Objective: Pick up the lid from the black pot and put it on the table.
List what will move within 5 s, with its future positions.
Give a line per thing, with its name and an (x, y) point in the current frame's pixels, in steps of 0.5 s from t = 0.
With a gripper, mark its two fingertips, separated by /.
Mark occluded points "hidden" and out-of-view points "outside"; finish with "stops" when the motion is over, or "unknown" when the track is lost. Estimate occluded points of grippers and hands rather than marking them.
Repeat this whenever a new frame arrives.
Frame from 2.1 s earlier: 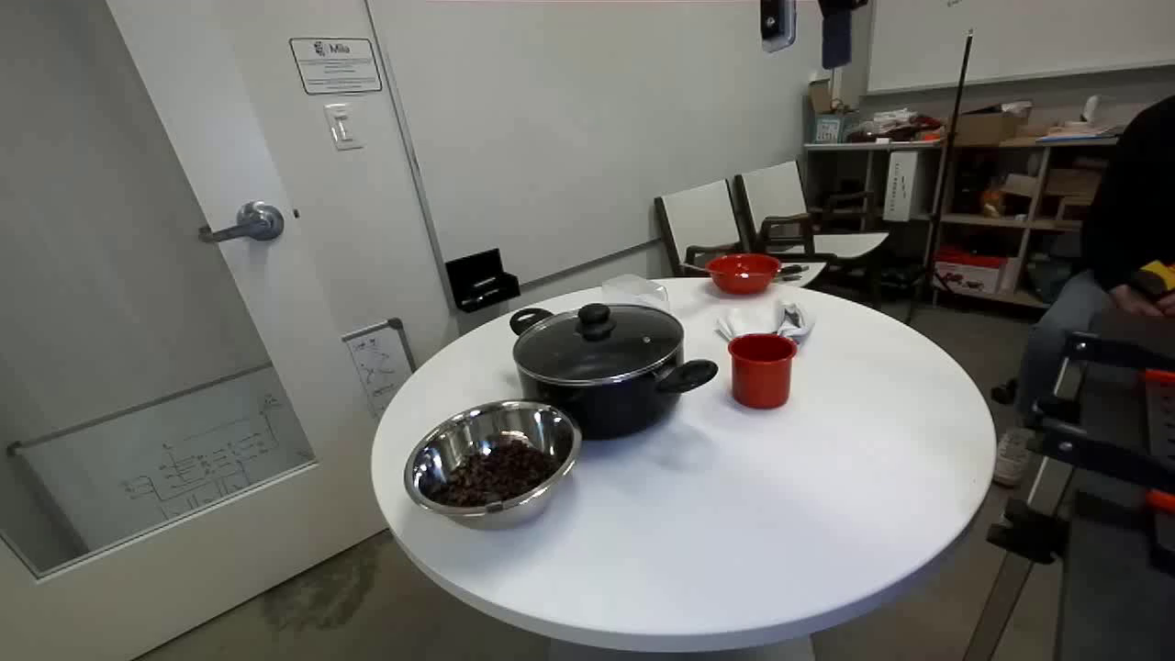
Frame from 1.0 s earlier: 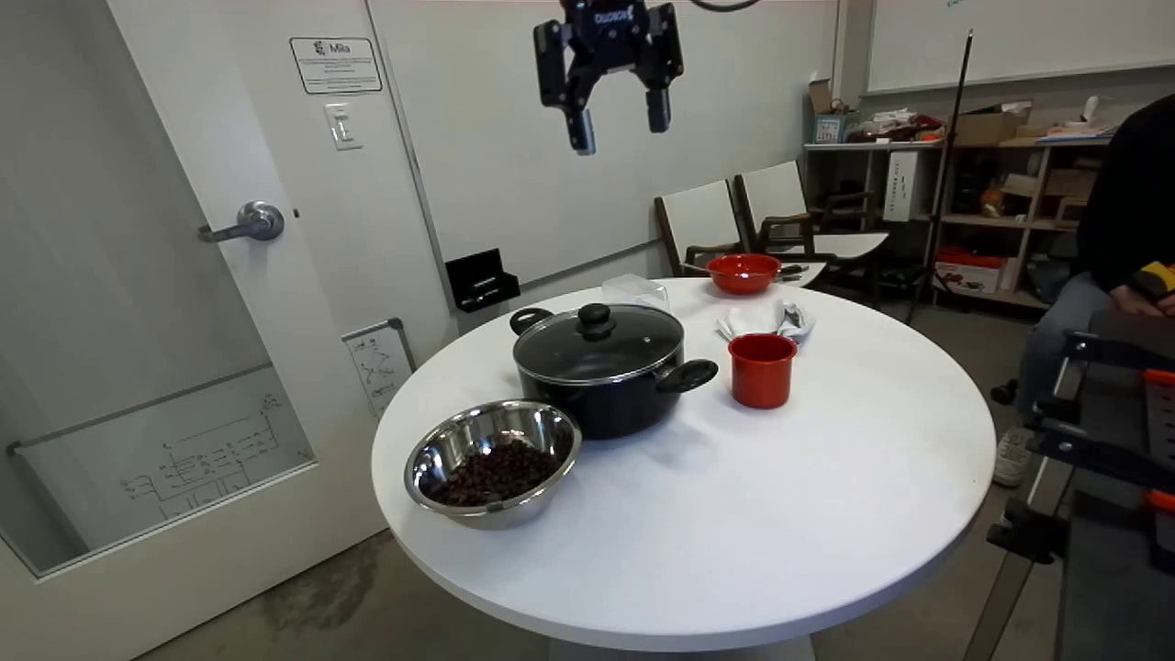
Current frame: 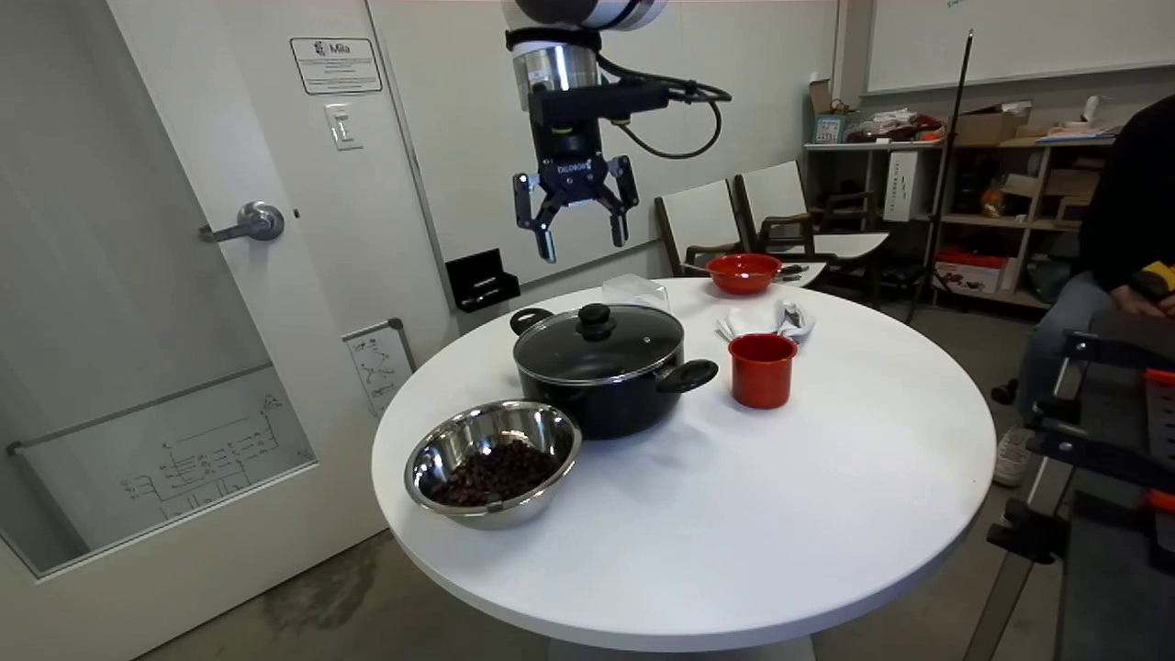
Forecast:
glass lid with black knob: (599, 340) (599, 340) (599, 340) (599, 340) (599, 340) (599, 340) (598, 340) (595, 341) (595, 342) (589, 334) (582, 251)
gripper: (618, 246)/(555, 262) (632, 291)/(573, 313) (629, 284)/(569, 290) (619, 307)/(558, 312) (611, 298)/(551, 312) (622, 294)/(563, 308) (618, 305)/(561, 319) (609, 317)/(577, 325) (608, 316)/(578, 324) (601, 311)/(569, 317) (588, 230)/(551, 236)

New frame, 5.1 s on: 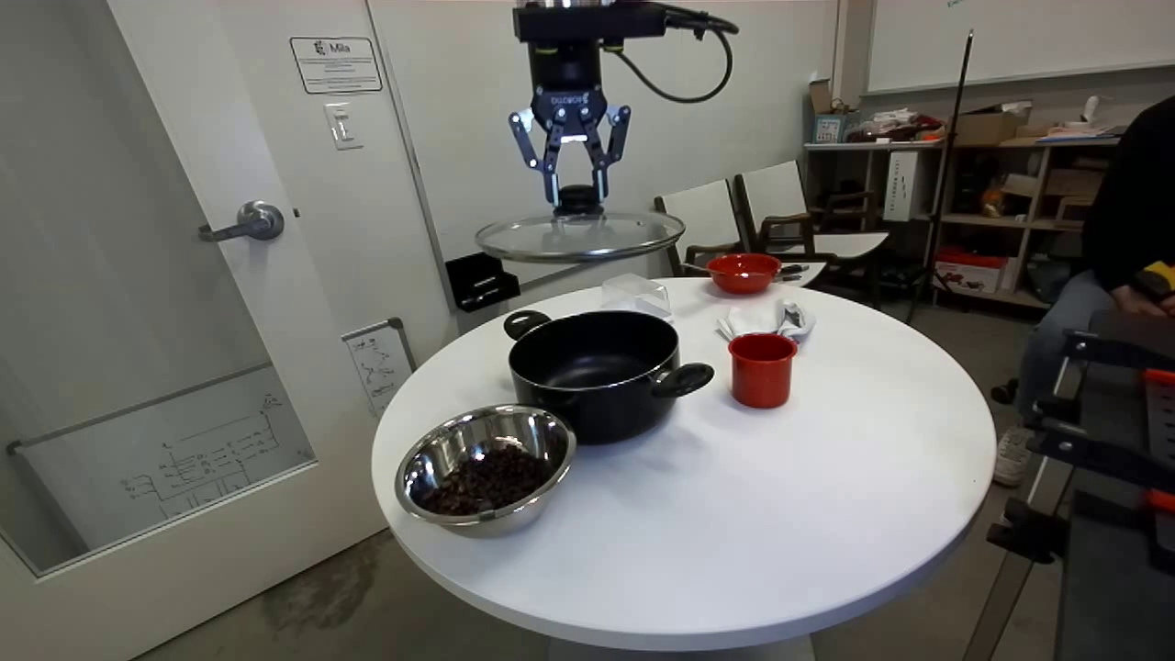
glass lid with black knob: (580, 229) (691, 171) (785, 192) (844, 227) (831, 268) (835, 303) (833, 317) (830, 320) (830, 322) (829, 334) (828, 349)
gripper: (598, 204)/(560, 208) (708, 151)/(671, 153) (814, 173)/(777, 177) (860, 204)/(824, 206) (841, 246)/(808, 246) (851, 288)/(818, 287) (845, 298)/(814, 296) (842, 301)/(811, 299) (844, 303)/(813, 301) (847, 302)/(802, 298) (846, 292)/(789, 286)

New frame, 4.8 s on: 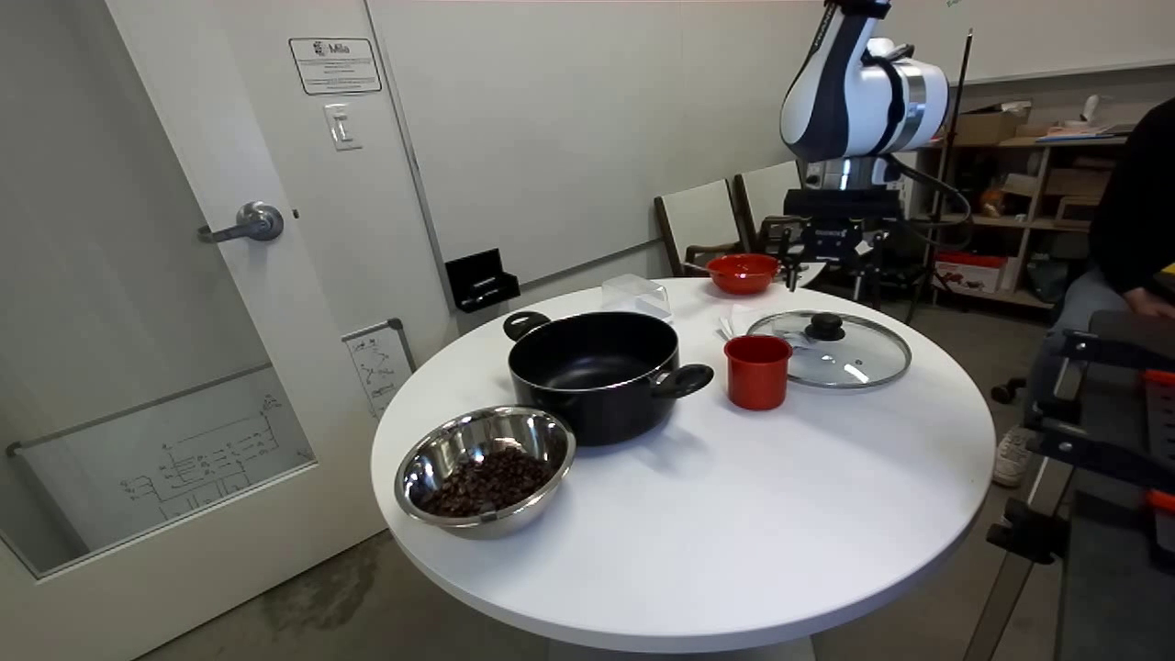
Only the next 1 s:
gripper: (853, 297)/(794, 292) (808, 252)/(749, 245) (807, 170)/(732, 184)

